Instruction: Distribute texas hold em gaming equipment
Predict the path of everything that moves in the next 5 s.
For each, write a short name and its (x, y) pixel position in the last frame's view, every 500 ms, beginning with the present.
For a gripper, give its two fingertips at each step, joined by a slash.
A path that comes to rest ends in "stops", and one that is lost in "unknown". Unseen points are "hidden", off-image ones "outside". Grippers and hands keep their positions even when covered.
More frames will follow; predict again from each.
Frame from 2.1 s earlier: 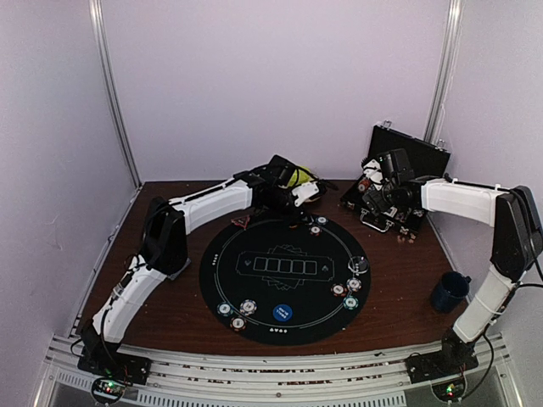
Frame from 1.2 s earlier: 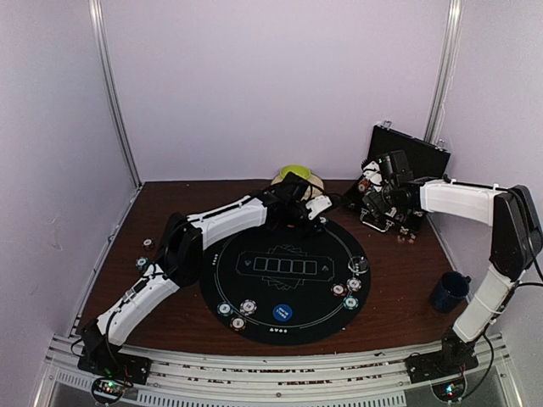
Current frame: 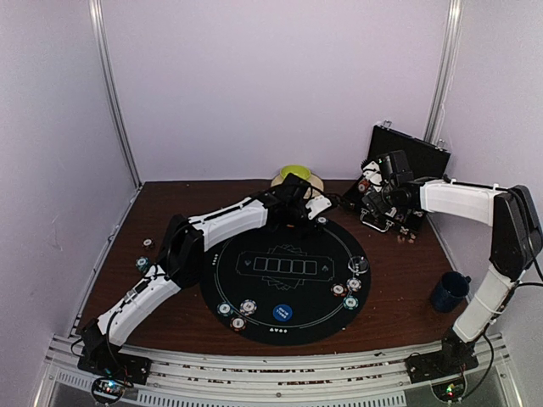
left gripper: (312, 235)/(320, 228) (313, 240)/(324, 232) (314, 243)/(327, 234) (314, 243)/(328, 235) (314, 243)/(328, 235) (311, 244)/(326, 235) (305, 243)/(321, 233) (282, 242)/(300, 232) (211, 248)/(229, 241) (177, 247)/(195, 237) (174, 247)/(193, 235)
right gripper: (365, 204)/(377, 216) (365, 204)/(377, 216) (365, 204)/(377, 216) (365, 204)/(377, 216) (365, 204)/(377, 216) (365, 204)/(377, 216) (359, 206)/(372, 219) (344, 207)/(356, 221) (329, 213)/(339, 227) (326, 218)/(335, 231) (317, 219)/(329, 231)

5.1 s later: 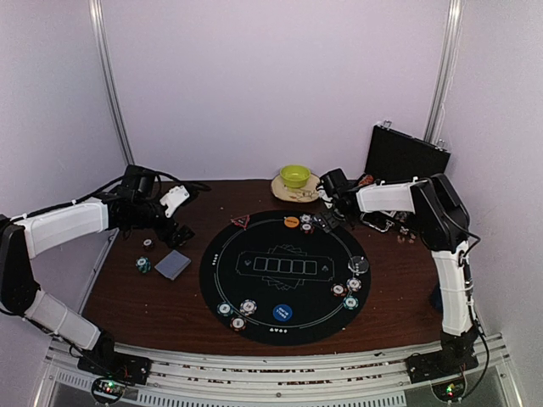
left gripper: (174, 247)/(193, 235) (169, 249)/(187, 240) (165, 253)/(181, 247) (165, 263)/(180, 260) (165, 270)/(180, 268) (166, 273)/(181, 270) (168, 275)/(184, 268) stops
right gripper: (315, 220)/(327, 231) (322, 204)/(335, 217) (327, 193)/(339, 206) (322, 198)/(335, 211) (320, 200)/(333, 214) (320, 201)/(333, 214) (319, 204)/(331, 216) (318, 204)/(330, 217) (318, 205)/(330, 217) (317, 205)/(329, 218) (310, 205)/(321, 218)

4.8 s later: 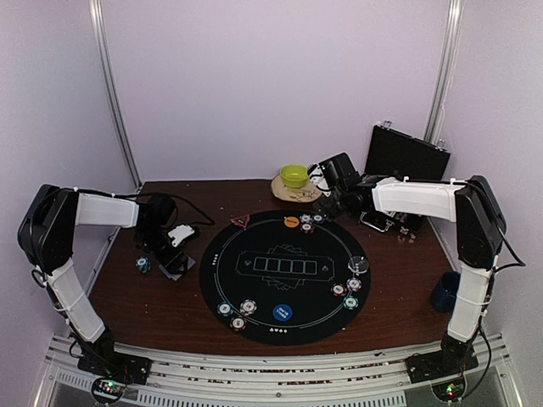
blue-backed deck of cards: (176, 265) (176, 267) (178, 266) (189, 259) (205, 254) (218, 252) (221, 257) (222, 262) (221, 263) (222, 262) (230, 250)
left gripper: (171, 273)/(186, 267) (171, 275)/(185, 269) (172, 274)/(187, 269) (180, 266)/(195, 260) (194, 261)/(210, 256) (205, 260)/(221, 255) (208, 265)/(224, 260) (210, 269)/(226, 263) (210, 271)/(227, 266) (208, 269)/(226, 264) (185, 240)/(205, 235)
right gripper: (315, 206)/(327, 219) (300, 203)/(310, 217) (282, 210)/(293, 222) (263, 224)/(277, 230) (246, 228)/(257, 235) (233, 235)/(241, 243) (228, 244)/(238, 252) (225, 247)/(236, 254) (224, 248)/(235, 254) (225, 248)/(234, 253) (233, 236)/(235, 240)

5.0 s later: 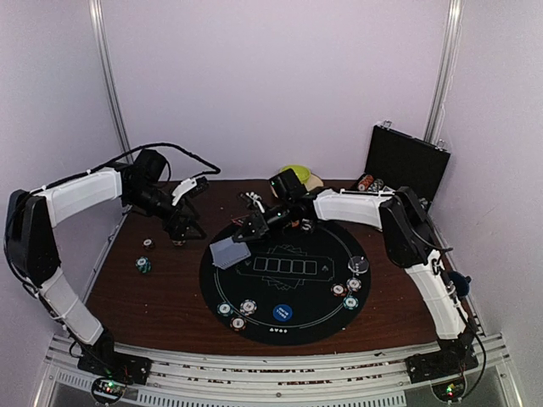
blue-backed deck of cards: (230, 252) (235, 222) (237, 223) (239, 225) (240, 225) (241, 226) (240, 231) (241, 234) stops
left gripper: (183, 240)/(204, 236) (210, 234)/(219, 229) (222, 236)/(228, 233) (229, 239)/(234, 235) (230, 240)/(234, 236) (229, 241)/(234, 237) (214, 229)/(228, 224) (217, 236)/(232, 230) (228, 252)/(240, 245) stops
right gripper: (232, 238)/(235, 242) (238, 208)/(241, 212) (238, 210)/(241, 214) (239, 211)/(242, 216) (242, 217)/(246, 222) (245, 222)/(249, 227) (246, 228)/(249, 232) stops

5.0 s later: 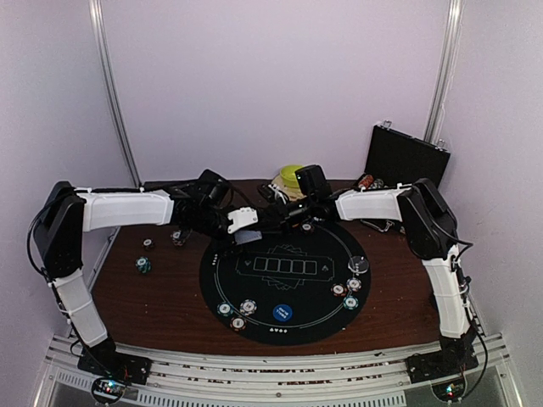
left gripper: (229, 254)/(240, 245) (231, 248)/(241, 239) (234, 245)/(242, 238) (237, 243)/(243, 236) (238, 244)/(245, 237) (235, 247)/(241, 241) (232, 250)/(239, 245) (231, 251)/(238, 246) (234, 252)/(239, 246) stops

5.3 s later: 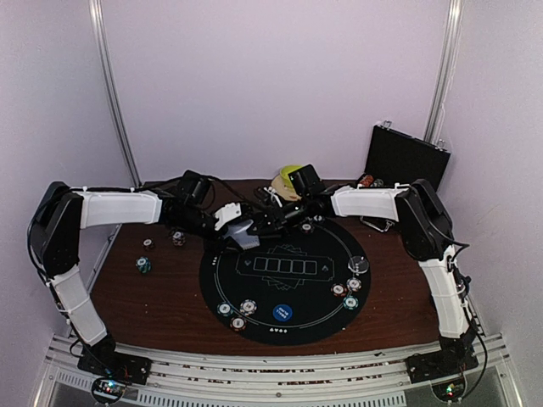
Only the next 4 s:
blue-backed deck of cards: (242, 235) (243, 239) (244, 243) (244, 244) (245, 245) (245, 246) stops
left gripper: (235, 253)/(240, 247) (236, 257)/(241, 251) (237, 260)/(242, 254) (237, 262)/(243, 256) (238, 263)/(244, 257) (238, 264)/(244, 259) stops

